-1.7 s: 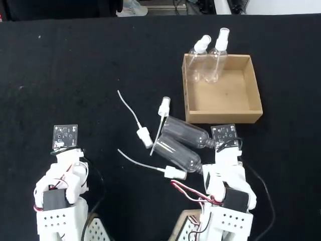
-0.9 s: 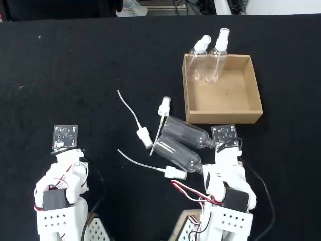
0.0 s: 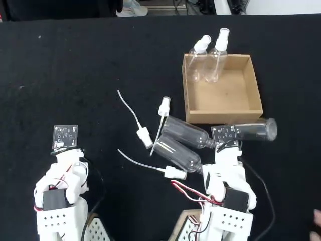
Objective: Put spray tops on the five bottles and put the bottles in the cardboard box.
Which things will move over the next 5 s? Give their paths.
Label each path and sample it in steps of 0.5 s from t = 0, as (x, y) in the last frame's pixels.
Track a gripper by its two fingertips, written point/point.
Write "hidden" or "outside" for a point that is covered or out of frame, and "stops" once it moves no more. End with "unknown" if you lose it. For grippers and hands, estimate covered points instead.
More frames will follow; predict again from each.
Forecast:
clear plastic bottle: (249, 131) (256, 162) (258, 169) (260, 166) stops

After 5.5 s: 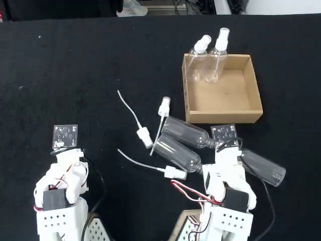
right gripper: (220, 147)/(224, 147) (228, 146)/(232, 146) (253, 137)/(257, 135) (262, 141)/(277, 132) (256, 153)/(277, 138) (253, 162)/(271, 144) (250, 170)/(266, 151) (261, 169)/(277, 156) (282, 163)/(300, 160) (292, 158)/(311, 163) (260, 160)/(273, 163)

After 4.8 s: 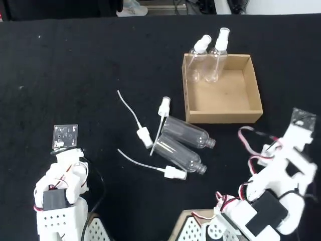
clear plastic bottle: hidden hidden hidden hidden hidden hidden (263, 174) (243, 148) (242, 146) stops
clear plastic bottle: (187, 133) (187, 133) (185, 133) (180, 132) stops
right gripper: (276, 157)/(292, 163) (244, 154)/(254, 156) (223, 142)/(228, 143) (219, 144)/(224, 145) (224, 148)/(228, 148) (224, 148)/(228, 148) (224, 148)/(228, 148) (224, 148)/(228, 148) (225, 146)/(229, 146) (226, 144)/(230, 144) (240, 132)/(255, 124)

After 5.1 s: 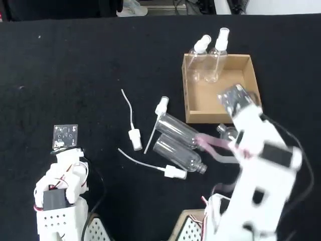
clear plastic bottle: (243, 145) hidden hidden (246, 155) hidden hidden hidden hidden hidden (204, 105) (210, 107)
left gripper: (68, 148)/(72, 148) (68, 148)/(72, 148) (68, 148)/(72, 148) (68, 148)/(72, 148) (68, 148)/(72, 148) (68, 148)/(72, 148) (66, 147)/(72, 147) (60, 140)/(74, 141) (54, 133)/(75, 135) (54, 128)/(81, 130) (80, 130)/(103, 132)
right gripper: (243, 129)/(261, 119) (237, 144)/(256, 128) (234, 158)/(253, 138) (242, 164)/(257, 146) (248, 162)/(264, 146) (255, 160)/(272, 146) (255, 155)/(273, 143) (233, 138)/(253, 128) (210, 121)/(232, 114) (193, 108)/(217, 103) (199, 111)/(223, 106)

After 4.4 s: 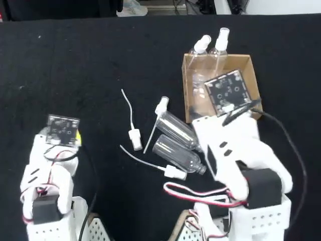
clear plastic bottle: (203, 104) (209, 107) (216, 109) (222, 111) (205, 114) (176, 121) (170, 127) stops
white spray top with curved tube: (132, 127) (132, 127) (132, 127) (132, 128) (106, 125) (79, 130) (78, 142) (78, 142) (78, 142) (76, 149) (77, 140)
left gripper: (49, 128)/(76, 130) (75, 130)/(98, 132) (101, 132)/(120, 134) (126, 135)/(142, 136) (99, 133)/(109, 136) (63, 132)/(77, 136) (42, 134)/(66, 134) (47, 147)/(74, 129) (55, 162)/(78, 136) (59, 158)/(75, 141) (70, 133)/(82, 131)
right gripper: (192, 108)/(216, 102) (198, 110)/(222, 106) (204, 113)/(228, 109) (210, 115)/(234, 113) (193, 118)/(217, 113) (165, 126)/(187, 117) (160, 132)/(181, 123) stops

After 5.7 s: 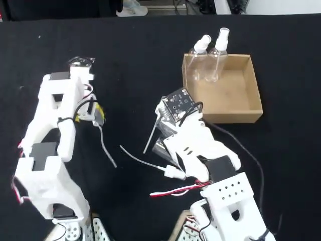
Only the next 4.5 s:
clear plastic bottle: (170, 128) (170, 128) (170, 128) (170, 129) (163, 128) (156, 127) (155, 122) (160, 115) (163, 117) (166, 117)
white spray top with curved tube: (100, 129) (102, 127) (102, 127) (103, 130) (98, 118) (94, 105) (105, 76) (125, 35) (141, 44) (146, 47)
left gripper: (80, 122)/(101, 125) (86, 117)/(108, 115) (88, 124)/(109, 119) (97, 119)/(108, 119) (94, 106)/(106, 105) (91, 92)/(103, 92) (99, 62)/(114, 60) (112, 21)/(132, 17) (131, 31)/(152, 29) (137, 34)/(160, 34)
right gripper: (160, 133)/(181, 124) (160, 133)/(181, 124) (160, 133)/(181, 124) (159, 135)/(180, 125) (152, 134)/(173, 123) (146, 133)/(166, 122) (144, 127)/(166, 116) (147, 118)/(170, 108) (149, 116)/(173, 106) (150, 115)/(175, 104)

